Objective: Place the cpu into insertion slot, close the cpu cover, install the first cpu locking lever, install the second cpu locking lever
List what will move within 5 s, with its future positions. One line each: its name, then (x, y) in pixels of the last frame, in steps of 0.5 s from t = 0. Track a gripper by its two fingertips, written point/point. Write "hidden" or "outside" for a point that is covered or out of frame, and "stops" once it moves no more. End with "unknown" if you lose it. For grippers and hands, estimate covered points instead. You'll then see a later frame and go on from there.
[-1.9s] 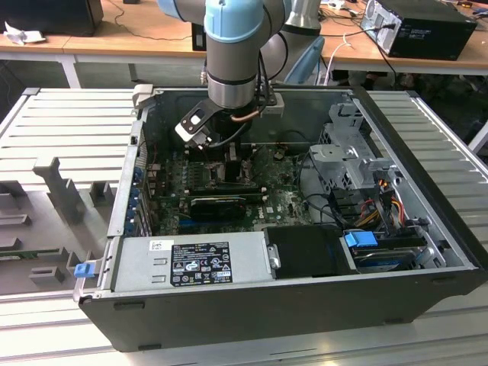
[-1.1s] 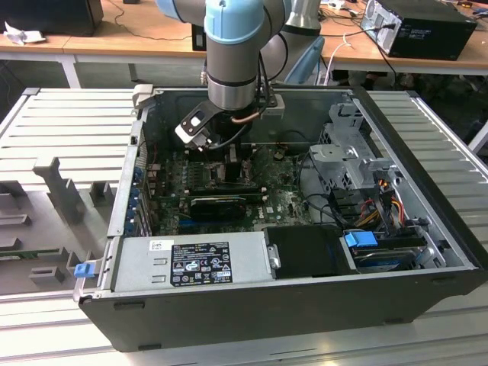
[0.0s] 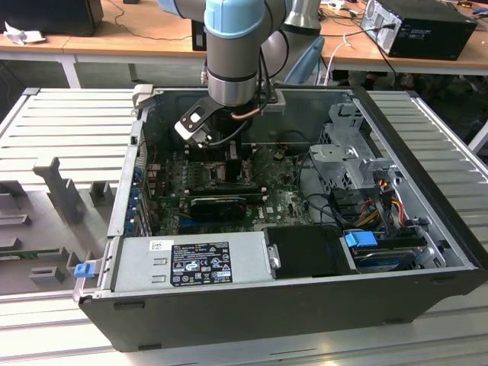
gripper: (230, 182)/(229, 164) (231, 178)/(229, 160) (230, 171)/(230, 163) (230, 166)/(230, 165) (230, 165)/(230, 164) (230, 164)/(230, 163) (232, 163)/(232, 163) (236, 164)/(236, 164) (236, 163)/(236, 163) (236, 161)/(236, 161) (236, 159)/(236, 159)

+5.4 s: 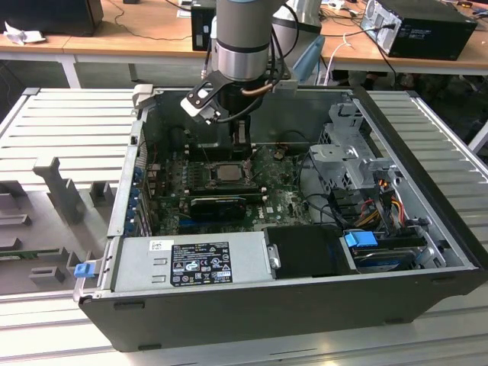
gripper: (237, 159)/(237, 158) (239, 158)/(239, 158) (239, 157)/(239, 157) (241, 157)/(241, 157) (242, 156)/(242, 156) (245, 156)/(245, 156) (248, 156)/(248, 156) (249, 156)/(249, 155) (250, 153)/(250, 153) (251, 152)/(251, 152) (254, 152)/(254, 152)

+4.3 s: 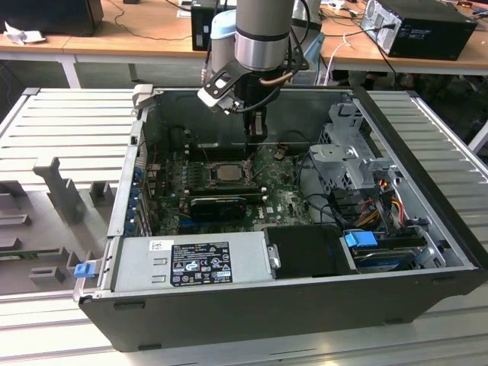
gripper: (250, 152)/(250, 152) (253, 152)/(253, 152) (255, 151)/(255, 151) (255, 151)/(255, 150) (256, 150)/(255, 150) (258, 150)/(258, 150) (268, 150)/(268, 150) (276, 150)/(276, 150) (277, 157)/(276, 157) (268, 159)/(268, 159) (265, 160)/(265, 159)

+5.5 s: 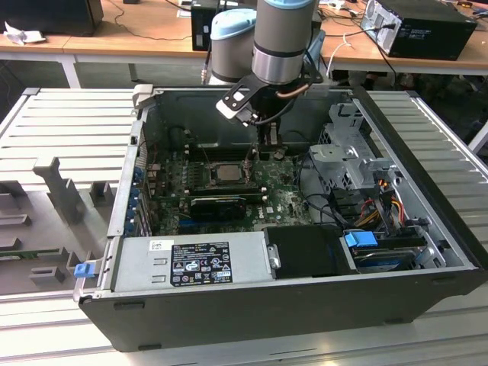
metal CPU socket cover: (251, 160) (250, 159) (249, 159) (248, 159) (247, 159) (246, 159) (243, 162) (238, 165) (233, 169) (229, 172) (229, 172)
gripper: (263, 160)/(263, 159) (261, 160)/(261, 159) (260, 160)/(260, 159) (258, 160)/(258, 159) (257, 160)/(257, 159) (256, 160)/(256, 160) (255, 160)/(255, 160) stops

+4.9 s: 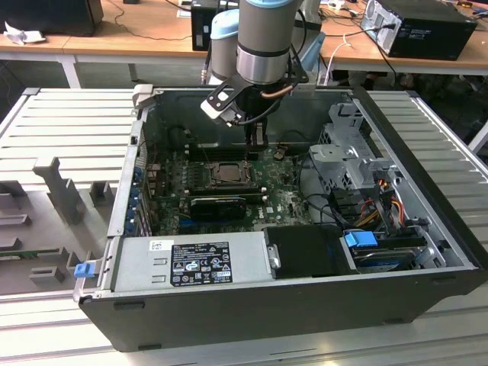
gripper: (251, 160)/(251, 160) (250, 160)/(250, 160) (249, 160)/(249, 160) (244, 162)/(244, 162) (239, 167)/(239, 166) (228, 170)/(228, 170) (222, 173)/(222, 173) (222, 175)/(222, 174) (229, 172)/(229, 172) (232, 172)/(232, 172) (233, 172)/(233, 172)

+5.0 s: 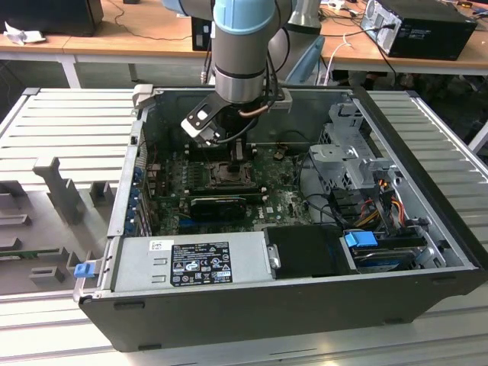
gripper: (233, 172)/(233, 172) (234, 171)/(234, 171) (234, 170)/(234, 170) (234, 169)/(234, 169) (234, 168)/(234, 168) (234, 167)/(234, 166) (234, 161)/(234, 161) (235, 157)/(234, 157) stops

